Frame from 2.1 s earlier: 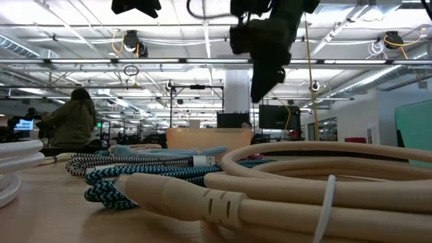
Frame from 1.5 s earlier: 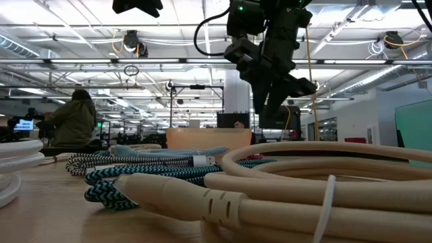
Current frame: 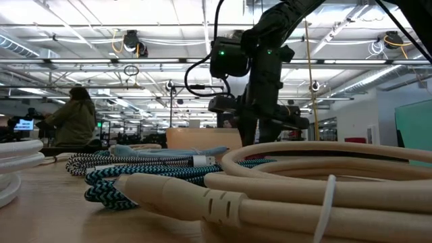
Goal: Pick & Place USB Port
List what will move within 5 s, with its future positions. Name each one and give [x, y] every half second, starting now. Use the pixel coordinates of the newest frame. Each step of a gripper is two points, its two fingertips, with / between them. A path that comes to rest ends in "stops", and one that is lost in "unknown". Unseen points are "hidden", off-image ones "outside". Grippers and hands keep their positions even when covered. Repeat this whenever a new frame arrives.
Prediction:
red coiled cable: hidden hidden [368, 22] [427, 16] hidden hidden hidden hidden hidden hidden hidden
orange translucent bin: [205, 143] [200, 143] [196, 143] stops
robot's right gripper: [258, 157]/[265, 158] [258, 119]/[259, 119] [368, 20]/[368, 22] outside outside outside outside outside outside outside outside

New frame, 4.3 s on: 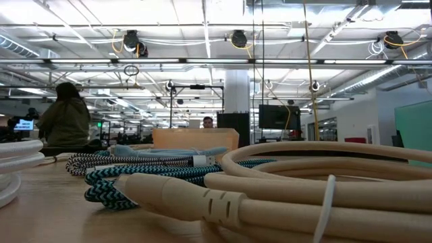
robot's left gripper: outside outside outside outside [144, 0]/outside [112, 72]/[117, 68] [142, 121]/[153, 115] [135, 150]/[149, 150] [139, 150]/[154, 150] [135, 161]/[148, 161] [136, 160]/[138, 160]
robot's right gripper: outside outside outside outside [263, 47]/[265, 54] [251, 71]/[255, 77] [251, 70]/[255, 76] [265, 70]/[267, 77] [268, 67]/[270, 74] [271, 69]/[273, 75] [274, 70]/[275, 77]

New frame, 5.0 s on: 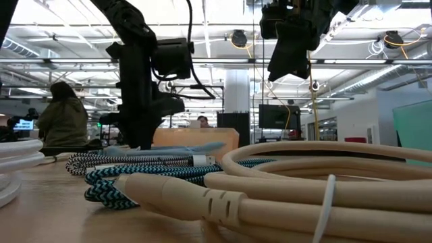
light blue coiled cable: [165, 151] [174, 86] [201, 73] [205, 113] [203, 118] [203, 125] [203, 130] [203, 131] [202, 133] stops
robot's left gripper: [136, 160]/[138, 160] [155, 104]/[156, 103] [188, 84]/[190, 83] [194, 119]/[195, 119] [193, 122]/[194, 122] [193, 131]/[194, 131] [194, 134]/[195, 134] [196, 133]/[197, 133] [197, 139]/[197, 139] stops
robot's right gripper: [274, 70]/[275, 77] [272, 72]/[273, 78] [271, 73]/[272, 79] [255, 73]/[258, 78] [242, 63]/[245, 69] [239, 61]/[242, 67] [239, 61]/[242, 67] [240, 61]/[243, 67] stops

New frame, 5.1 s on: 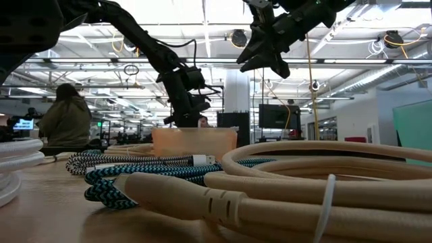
robot's left gripper: [195, 140]/[198, 139] [201, 122]/[202, 121] [202, 125]/[202, 125] [200, 137]/[199, 138] [204, 135]/[204, 136] [203, 143]/[203, 144] [205, 142]/[205, 142] [202, 141]/[202, 141] [204, 147]/[204, 147] [204, 148]/[204, 148] [202, 151]/[202, 151]
robot's right gripper: [241, 63]/[244, 69] [241, 63]/[244, 69] [242, 65]/[245, 71] [244, 71]/[248, 77] [244, 71]/[248, 77] [244, 70]/[248, 76] [244, 70]/[248, 76] [245, 71]/[249, 77] [246, 72]/[249, 78] stops

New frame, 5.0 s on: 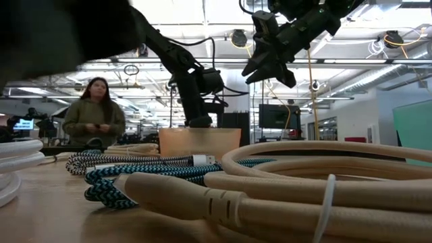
light blue coiled cable: [202, 143] [202, 143] [198, 143] [198, 143] [199, 143] [197, 143] [196, 142] [188, 143] stops
orange translucent bin: [200, 143] [200, 143] [197, 143] [197, 143] [198, 143] [196, 143] [194, 143] [185, 143] stops
robot's left gripper: [202, 151]/[202, 151] [203, 146]/[204, 147] [199, 147]/[201, 149] [199, 147]/[201, 149] [202, 140]/[205, 143] [202, 138]/[205, 142] [197, 140]/[201, 143] [188, 143]/[191, 145] [183, 144]/[187, 145] [195, 122]/[200, 123] [193, 122]/[193, 122]
robot's right gripper: [247, 75]/[250, 80] [247, 74]/[250, 79] [247, 73]/[250, 79] [247, 73]/[250, 79] [245, 71]/[248, 77] [245, 71]/[248, 77] [245, 70]/[248, 76] [244, 69]/[247, 75] stops

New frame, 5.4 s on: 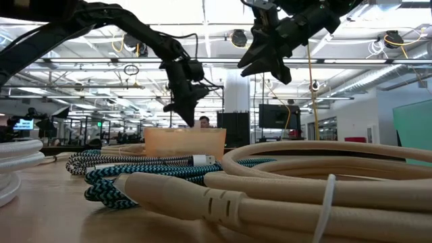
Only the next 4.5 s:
robot's left gripper: [193, 126]/[193, 126] [186, 140]/[186, 140] [186, 135]/[186, 135] [182, 134]/[182, 134] [185, 136]/[185, 136] [186, 144]/[186, 144] [183, 141]/[183, 141] [207, 127]/[207, 127] [197, 131]/[197, 131] [190, 145]/[190, 145]

